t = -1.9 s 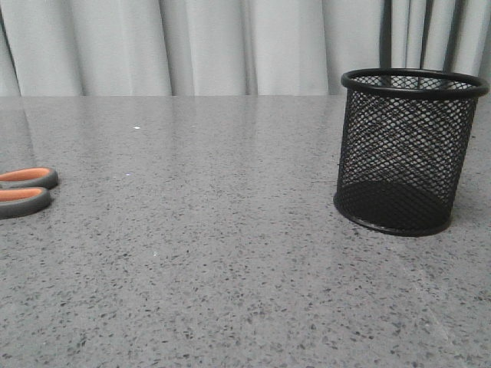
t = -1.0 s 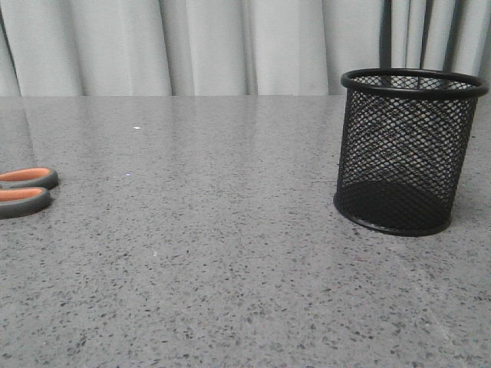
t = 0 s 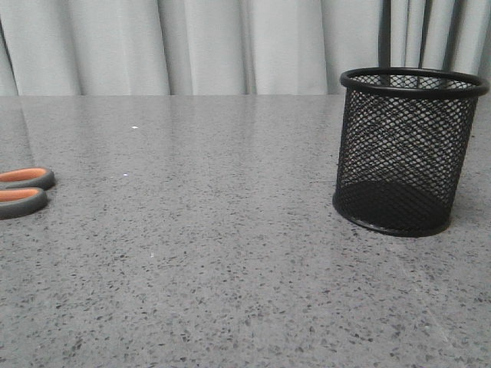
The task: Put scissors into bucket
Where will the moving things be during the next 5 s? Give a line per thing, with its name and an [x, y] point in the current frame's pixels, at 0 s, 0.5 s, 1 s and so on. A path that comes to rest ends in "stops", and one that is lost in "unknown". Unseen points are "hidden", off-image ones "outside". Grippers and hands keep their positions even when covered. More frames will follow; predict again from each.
grey and orange scissors: [23, 192] [23, 192] [23, 192] [23, 192] [23, 192] [25, 189] [32, 186] hidden hidden hidden hidden

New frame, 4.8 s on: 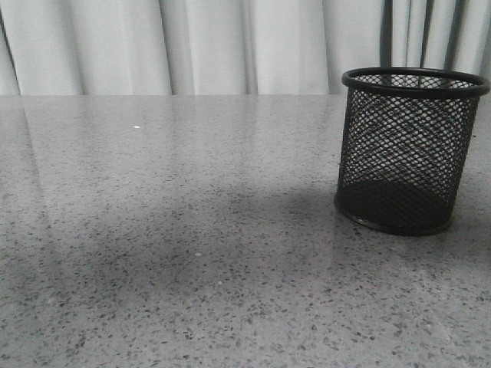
grey and orange scissors: hidden hidden hidden hidden [462, 67] [443, 53] [432, 63] [433, 75] stops
black mesh bucket: [405, 150] [405, 150] [405, 150] [405, 150] [405, 150] [394, 144] [385, 141] stops

